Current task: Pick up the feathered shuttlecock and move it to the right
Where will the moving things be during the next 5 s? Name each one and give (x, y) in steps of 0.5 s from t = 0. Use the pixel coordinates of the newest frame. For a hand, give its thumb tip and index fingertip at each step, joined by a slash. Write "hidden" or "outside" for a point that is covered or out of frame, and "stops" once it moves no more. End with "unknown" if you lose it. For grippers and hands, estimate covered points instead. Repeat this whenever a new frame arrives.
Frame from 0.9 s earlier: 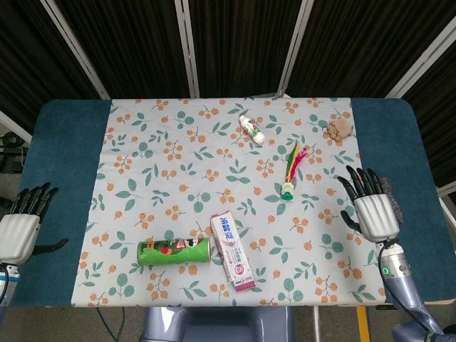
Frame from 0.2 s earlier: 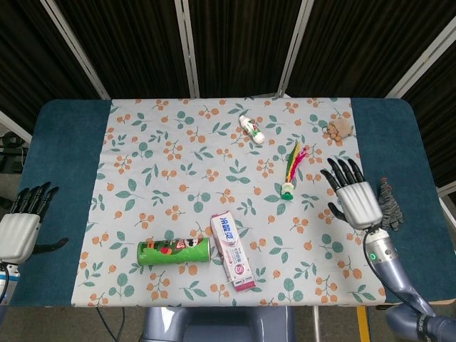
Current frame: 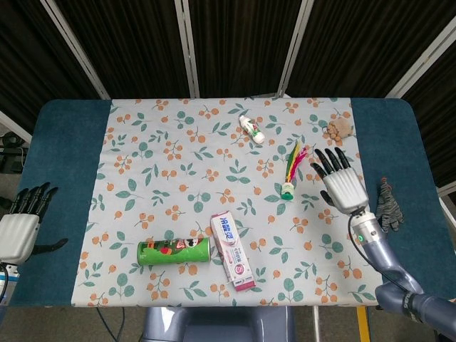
colorful feathered shuttlecock: (293, 171) (293, 171) (293, 171) (293, 171) (293, 171) (293, 171) (293, 171) (293, 171) (292, 171) (291, 169) (290, 160)
right robot hand: (321, 192)/(311, 164) (299, 187)/(290, 166) (287, 178)/(277, 160) (287, 168)/(278, 153) (288, 163)/(280, 153) (287, 161)/(280, 153) (288, 159)/(282, 153) (287, 159)/(282, 154) (286, 159)/(282, 156) (283, 157)/(279, 154) (281, 154)/(278, 150)

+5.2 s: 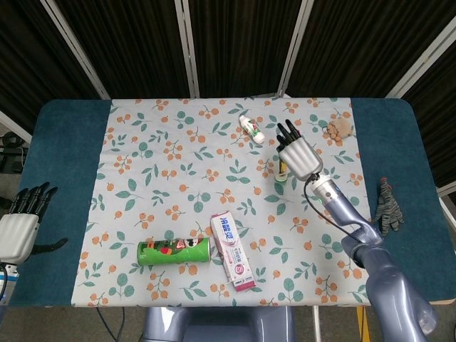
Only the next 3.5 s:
colorful feathered shuttlecock: (289, 155) (307, 166) (330, 175) (335, 187) (331, 195) (333, 198) (336, 201) (339, 203)
left robot hand: (67, 239)/(57, 187) (69, 239)/(59, 187) (73, 238)/(65, 186) stops
right robot hand: (281, 152)/(278, 149) (299, 162)/(297, 158) (325, 171)/(322, 167) (330, 183)/(328, 179) (323, 194)/(320, 190) (322, 198)/(318, 190) (328, 205)/(320, 191) (335, 212)/(324, 193)

